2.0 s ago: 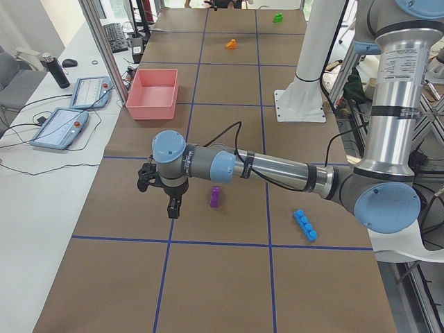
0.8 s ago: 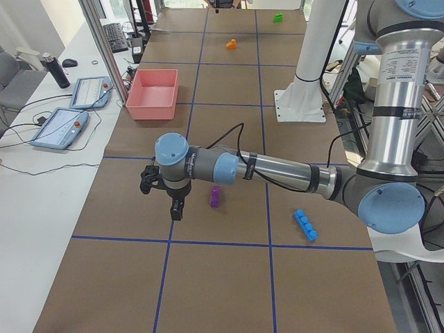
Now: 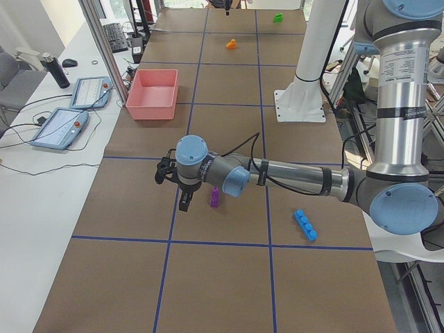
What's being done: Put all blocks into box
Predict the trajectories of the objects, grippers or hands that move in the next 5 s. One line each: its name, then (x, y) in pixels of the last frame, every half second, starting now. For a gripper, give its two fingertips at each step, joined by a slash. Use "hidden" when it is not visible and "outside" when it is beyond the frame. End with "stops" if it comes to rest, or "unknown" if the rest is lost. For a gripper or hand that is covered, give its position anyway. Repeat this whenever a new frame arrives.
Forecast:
green block: (278, 18) (278, 18) (278, 18) (278, 18) (278, 18) (271, 18) (261, 18) (251, 19) (235, 24) (219, 30) (206, 34)
robot's left gripper: (185, 208)/(192, 186) (184, 201)/(191, 180) (183, 198)/(191, 178) (184, 196)/(191, 175) (185, 195)/(193, 175) (198, 199)/(205, 179) (216, 203)/(225, 184) (238, 204)/(251, 188) (260, 213)/(276, 201) (278, 218)/(295, 207) (291, 221)/(307, 211)
robot's right gripper: (228, 17)/(227, 12) (248, 17)/(246, 12) (265, 17)/(261, 12) (274, 18)/(270, 14) (278, 20)/(274, 16) (281, 21)/(278, 18) (275, 21)/(274, 20) (248, 21)/(247, 20) (226, 24)/(226, 22) (214, 32)/(214, 30) (206, 36)/(206, 34)

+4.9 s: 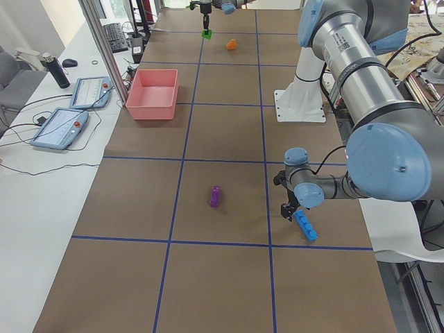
green block: (207, 34) (203, 33) (191, 39) (175, 48) (160, 56) (167, 81) (168, 86) stops
long blue block: (305, 225) (305, 225) (296, 215) (282, 199) (267, 184) (209, 137) (178, 111) (152, 89) hidden hidden hidden
robot's left gripper: (289, 220)/(306, 209) (295, 224)/(310, 215) (301, 225)/(310, 220) (298, 219)/(303, 215) (265, 184)/(269, 180) (208, 136)/(211, 132) (165, 104)/(168, 100) (150, 90)/(152, 86) (146, 86)/(149, 80) (142, 83)/(148, 71) (141, 88)/(147, 75)
robot's right gripper: (207, 36)/(208, 34) (202, 35)/(203, 34) (189, 34)/(190, 33) (167, 43)/(170, 42) (158, 56)/(161, 55) (159, 66)/(165, 64) (159, 63)/(168, 59) (172, 44)/(178, 41) (200, 36)/(203, 32) (219, 38)/(221, 33) (226, 45)/(227, 41)

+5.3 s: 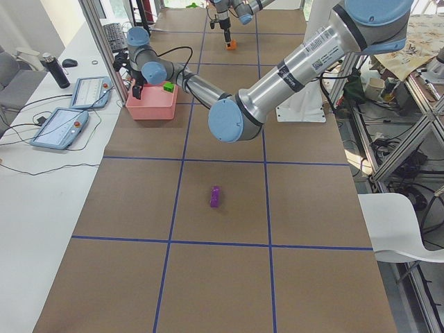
orange block: (231, 44) (229, 45) (215, 45) (187, 49) (167, 62) (157, 77) (160, 97) hidden hidden hidden (161, 102)
purple block: (215, 196) (215, 196) (215, 196) (215, 196) (215, 196) (215, 196) (215, 196) (202, 174) (184, 146) (167, 118) (153, 93)
robot's left gripper: (139, 99)/(145, 85) (136, 140)/(149, 127) (154, 184)/(173, 175) (174, 198)/(194, 190) (190, 198)/(209, 192) (204, 197)/(223, 194) (204, 198)/(222, 195) (208, 200)/(218, 198) (192, 176)/(199, 174) (166, 123)/(172, 119) (152, 90)/(156, 86)
robot's right gripper: (230, 48)/(230, 43) (234, 48)/(233, 45) (221, 48)/(222, 46) (183, 48)/(185, 46) (158, 64)/(161, 62) (155, 74)/(160, 71) (151, 70)/(160, 65) (149, 54)/(157, 50) (161, 54)/(167, 48) (165, 60)/(170, 54) (165, 66)/(170, 60)

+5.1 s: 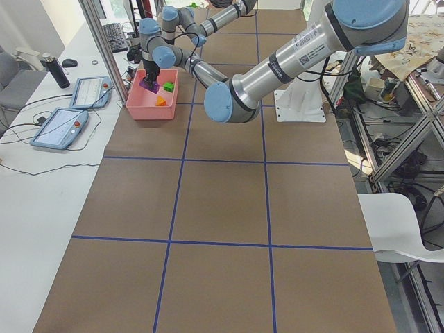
purple block: (149, 85) (150, 93) (150, 100) (151, 105) (151, 105) (150, 106) (149, 108) (148, 108) (148, 108) (148, 108) hidden
robot's left gripper: (151, 89)/(154, 85) (151, 92)/(154, 89) (149, 95)/(155, 88) (148, 95)/(156, 86) (148, 95)/(156, 86) (148, 95)/(156, 85) (148, 95)/(156, 85) (148, 94)/(156, 84) (137, 90)/(146, 79) (137, 109)/(148, 97) (143, 127)/(155, 115)
robot's right gripper: (164, 67)/(170, 60) (164, 70)/(169, 63) (164, 73)/(169, 66) (163, 72)/(169, 66) (164, 73)/(170, 66) (164, 75)/(170, 68) (164, 78)/(170, 70) (166, 79)/(170, 73) (166, 76)/(168, 73) (155, 66)/(158, 63) (151, 68)/(154, 66)

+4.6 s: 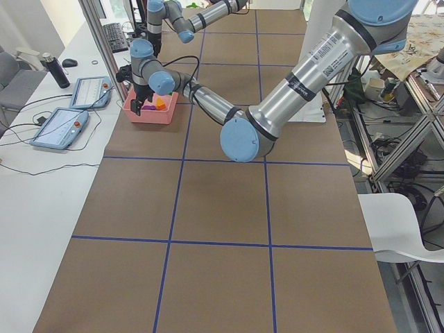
robot's left gripper: (138, 115)/(149, 103) (143, 130)/(155, 118) (155, 149)/(167, 134) (169, 170)/(180, 153) (182, 197)/(193, 176) (188, 204)/(196, 183) (188, 209)/(195, 187) (191, 218)/(195, 194) (196, 219)/(202, 195) stops
robot's right gripper: (153, 64)/(156, 62) (151, 70)/(155, 68) (157, 65)/(164, 60) (176, 34)/(182, 30) (210, 13)/(212, 7) (224, 10)/(224, 4) stops

